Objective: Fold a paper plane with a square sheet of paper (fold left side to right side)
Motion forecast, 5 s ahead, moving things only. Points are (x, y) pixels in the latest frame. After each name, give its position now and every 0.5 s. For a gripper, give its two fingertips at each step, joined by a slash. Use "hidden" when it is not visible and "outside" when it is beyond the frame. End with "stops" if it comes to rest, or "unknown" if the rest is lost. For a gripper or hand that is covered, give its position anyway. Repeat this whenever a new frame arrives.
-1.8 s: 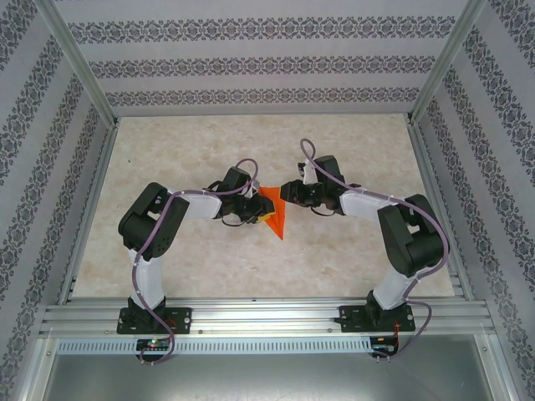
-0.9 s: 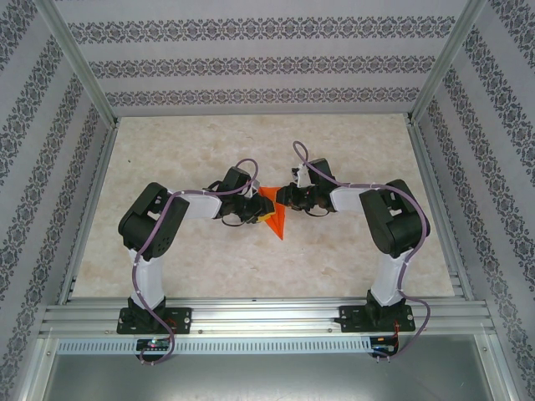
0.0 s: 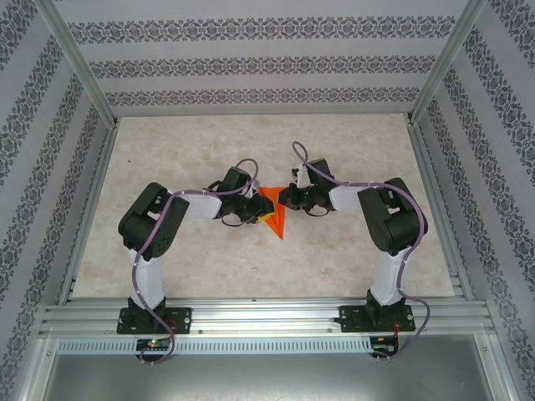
robot's right gripper: (276, 202)/(276, 202) (282, 202)/(282, 202) (284, 204)/(284, 204) (284, 203)/(284, 203) (284, 203)/(284, 203) (282, 204)/(282, 204) (282, 205)/(282, 205) (282, 205)/(282, 205) (282, 205)/(282, 205) (282, 204)/(282, 205) (290, 191)/(293, 192)

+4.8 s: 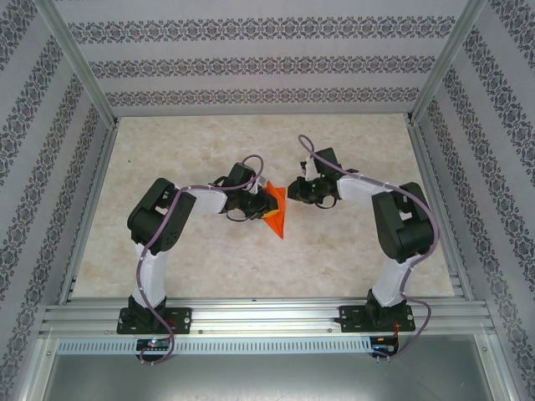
robot's left gripper: (275, 212)/(278, 210) (275, 212)/(278, 210) (275, 212)/(278, 210) (275, 212)/(278, 210) (275, 212)/(278, 210) (275, 212)/(278, 209) (273, 206)/(276, 203) (269, 193)/(272, 191) (261, 181)/(265, 178) (269, 200)/(274, 197) (279, 208)/(284, 206)
robot's right gripper: (287, 196)/(291, 197) (278, 224)/(281, 225) (272, 230)/(275, 230) (274, 231)/(277, 231) (277, 232)/(279, 233) stops

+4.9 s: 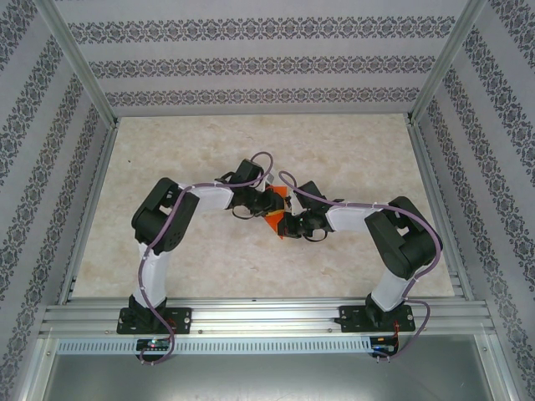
robot's right gripper: (278, 234)/(278, 234) (278, 234)/(279, 234) (280, 225)/(280, 225) (274, 217)/(274, 217) (276, 218)/(276, 218) (277, 220)/(277, 220) (286, 229)/(286, 229) (276, 226)/(276, 226) (276, 227)/(276, 227) (280, 231)/(280, 231) (283, 235)/(283, 235)

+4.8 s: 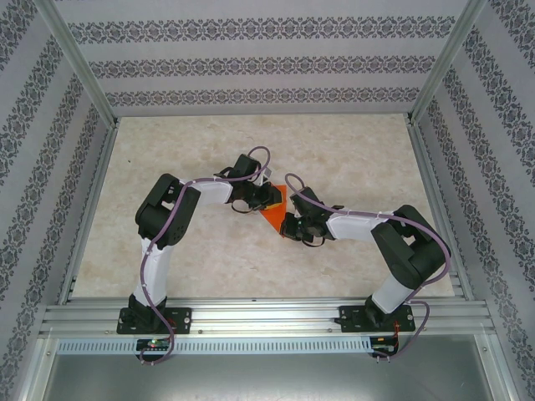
orange folded paper: (273, 206) (273, 206) (273, 206) (273, 206) (273, 205) (275, 204) (276, 201) (279, 175) (283, 163) (283, 168) (284, 174)
robot's left gripper: (277, 204)/(281, 202) (277, 204)/(281, 202) (277, 203)/(281, 201) (275, 182)/(284, 176) (260, 196)/(269, 189) (271, 197)/(277, 191) (278, 191)/(279, 190) (280, 159)/(281, 159) (282, 149)/(282, 148) (282, 155)/(282, 154) (277, 161)/(282, 156)
robot's right gripper: (282, 234)/(282, 234) (283, 236)/(284, 236) (291, 246)/(292, 246) (293, 215)/(303, 219) (285, 207)/(296, 210) (289, 205)/(299, 209) (294, 205)/(307, 210) (293, 191)/(305, 199) (280, 192)/(285, 199) (280, 187)/(281, 191) (283, 194)/(284, 194)

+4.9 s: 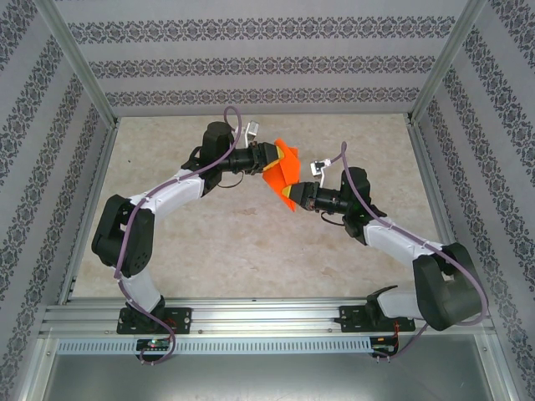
orange folded paper: (283, 173) (288, 179) (284, 193) (279, 206) (276, 217) (278, 216) (280, 216) (276, 219) (274, 222) stops
robot's left gripper: (280, 159)/(283, 155) (226, 160)/(241, 154) (159, 185)/(183, 175) (158, 188)/(183, 177) (211, 204)/(230, 195) (259, 206)/(271, 198) (268, 207)/(273, 203) (266, 207)/(267, 207) stops
robot's right gripper: (282, 192)/(283, 193) (288, 200)/(291, 200) (290, 216)/(293, 213) (281, 235)/(292, 222) (286, 211)/(312, 204) (300, 204)/(325, 207) (305, 201)/(328, 206) (295, 207)/(311, 212) (283, 217)/(299, 222) (280, 213)/(293, 219) (277, 210)/(285, 214)

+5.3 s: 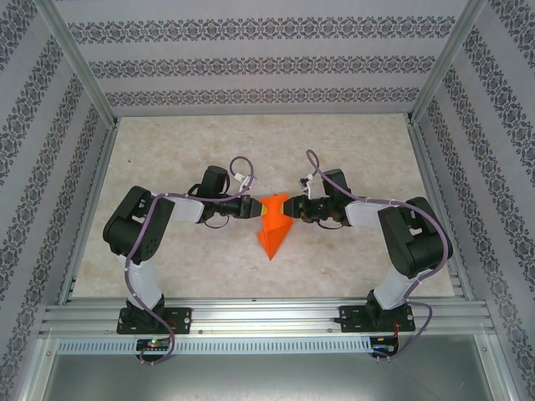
robot's left gripper: (266, 211)/(266, 211) (266, 212)/(266, 212) (263, 211)/(267, 210) (248, 198)/(255, 198) (253, 237)/(266, 236) (263, 237)/(275, 233) (274, 236)/(281, 234) (278, 235)/(284, 233) (268, 228)/(280, 225) (269, 231)/(274, 229) (273, 231)/(277, 230)
robot's right gripper: (280, 211)/(286, 214) (285, 216)/(289, 218) (288, 220)/(289, 221) (291, 222)/(291, 222) (293, 220)/(294, 220) (296, 223)/(296, 223) (295, 224)/(295, 224) (294, 227)/(294, 227) stops

